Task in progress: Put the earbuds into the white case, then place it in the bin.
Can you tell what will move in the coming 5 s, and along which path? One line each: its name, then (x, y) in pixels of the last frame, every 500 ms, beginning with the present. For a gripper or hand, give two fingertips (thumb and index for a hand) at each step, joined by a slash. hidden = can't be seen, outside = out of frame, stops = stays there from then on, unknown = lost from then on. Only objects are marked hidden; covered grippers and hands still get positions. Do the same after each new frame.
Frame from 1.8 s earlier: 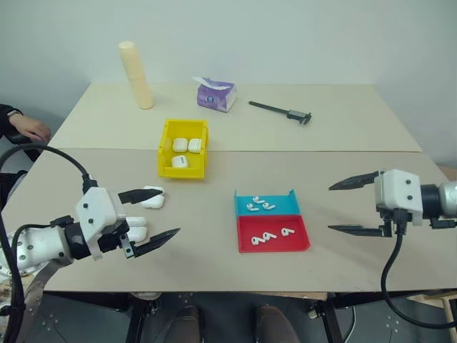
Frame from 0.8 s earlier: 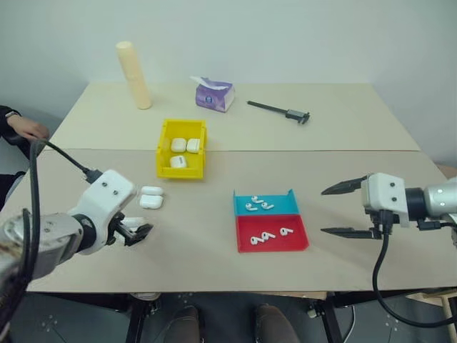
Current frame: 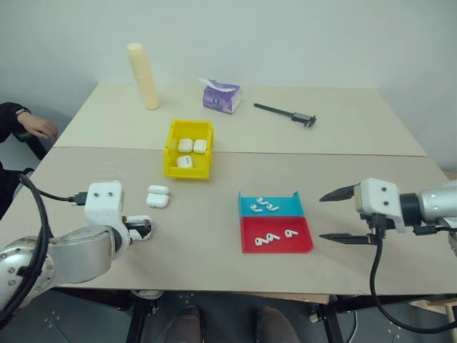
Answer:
white earbud charging case: (139, 227) (139, 227) (139, 227) (142, 226) (144, 226) (142, 222) (133, 215) (149, 172) (187, 145) (210, 184) (215, 208)
left gripper: (124, 222)/(151, 227) (126, 225)/(153, 226) (128, 227)/(156, 226) (130, 227)/(159, 227) (132, 227)/(161, 228) (129, 224)/(158, 223) (121, 217)/(148, 216) (137, 172)/(164, 177) (175, 140)/(203, 154) (200, 175)/(224, 196) (206, 196)/(227, 222)
right gripper: (318, 200)/(318, 236) (321, 207)/(320, 242) (323, 213)/(322, 248) (322, 216)/(321, 251) (321, 217)/(320, 251) (322, 218)/(320, 251) (320, 218)/(319, 252) (318, 204)/(318, 239) (307, 192)/(312, 231) (294, 208)/(304, 242) (288, 220)/(298, 244)
human hand: (48, 138)/(56, 141) outside outside outside (51, 125)/(56, 130) (50, 127)/(56, 132) (49, 128)/(56, 131) (47, 129)/(55, 130) (46, 128)/(52, 129) stops

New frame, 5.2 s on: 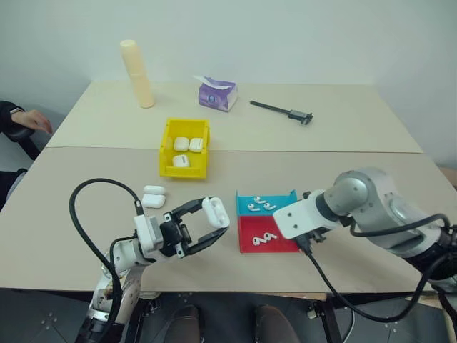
white earbud charging case: (216, 213) (216, 214) (216, 215) (216, 215) (216, 215) (216, 216) (219, 207) (225, 193) (229, 194) (232, 196) (227, 201)
white earbud: hidden hidden hidden hidden hidden hidden hidden (269, 149) (255, 164) (242, 178) (231, 189)
left gripper: (208, 199)/(228, 227) (208, 201)/(228, 228) (208, 202)/(228, 229) (208, 202)/(228, 228) (207, 202)/(228, 229) (208, 203)/(228, 229) (211, 193)/(233, 222) (216, 180)/(239, 213) (221, 181)/(243, 214) (224, 183)/(246, 217) (219, 188)/(240, 221)
right gripper: (287, 222)/(296, 244) (286, 224)/(294, 241) (286, 227)/(292, 239) (285, 227)/(290, 238) (285, 229)/(288, 236) (285, 229)/(288, 235) (279, 198)/(280, 207) (268, 149)/(266, 164) (251, 155)/(248, 172) (239, 169)/(237, 186) (239, 176)/(238, 193)

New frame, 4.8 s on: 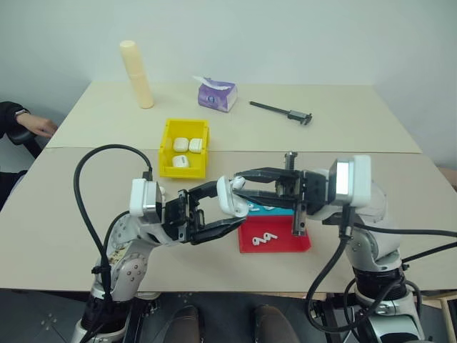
white earbud charging case: (233, 197) (218, 208) (204, 219) (205, 221) (207, 223) (208, 223) (209, 224) (210, 224) (210, 224) (210, 222) (213, 211)
white earbud: (237, 183) (221, 197) (205, 211) (205, 213) (207, 214) (208, 215) (209, 216) (209, 216) (209, 216) (210, 214) (213, 203)
left gripper: (225, 184)/(246, 218) (210, 196)/(231, 226) (196, 208)/(215, 234) (197, 211)/(217, 235) (199, 212)/(219, 236) (200, 212)/(220, 236) (202, 213)/(221, 237) (202, 213)/(222, 237) (202, 213)/(222, 237) (203, 211)/(223, 235) (205, 200)/(226, 225)
right gripper: (234, 174)/(232, 191) (246, 179)/(247, 196) (258, 183)/(261, 201) (255, 190)/(261, 204) (254, 193)/(260, 204) (253, 195)/(258, 204) (254, 197)/(257, 203) (255, 197)/(257, 202) (255, 197)/(257, 202) (255, 197)/(258, 202) (258, 172)/(258, 178)

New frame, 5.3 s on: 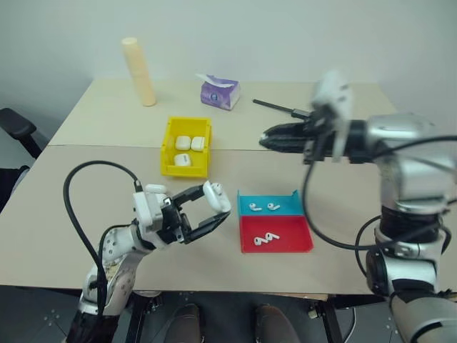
white earbud charging case: (217, 197) (244, 179) (245, 181) (245, 181) (244, 181) (249, 179) (264, 178) (264, 175) (237, 148) (203, 132) (194, 148)
white earbud: (217, 189) (246, 170) (248, 172) (247, 171) (247, 171) (251, 170) (266, 168) hidden hidden hidden hidden
white earbud: (264, 137) (283, 150) (259, 176) (253, 180) (250, 185) (251, 186) hidden hidden hidden hidden hidden
left gripper: (208, 186)/(230, 212) (236, 167)/(257, 199) (238, 169)/(259, 201) (237, 170)/(259, 200) (237, 170)/(258, 200) (241, 169)/(262, 197) (257, 168)/(277, 195) (257, 165)/(274, 192) (227, 139)/(248, 160) (192, 128)/(212, 137) (178, 128)/(206, 132)
right gripper: (263, 134)/(259, 142) (286, 142)/(281, 150) (259, 167)/(256, 177) (254, 172)/(250, 182) (254, 176)/(250, 189) (261, 177)/(258, 190) (237, 183)/(235, 187) (242, 178)/(241, 181) (265, 148)/(264, 152) (273, 144)/(272, 147) (273, 161)/(272, 164)
human hand: outside outside outside outside outside outside outside (37, 117)/(44, 115) (57, 125)/(64, 122) (57, 126)/(64, 124) (56, 128)/(62, 126)

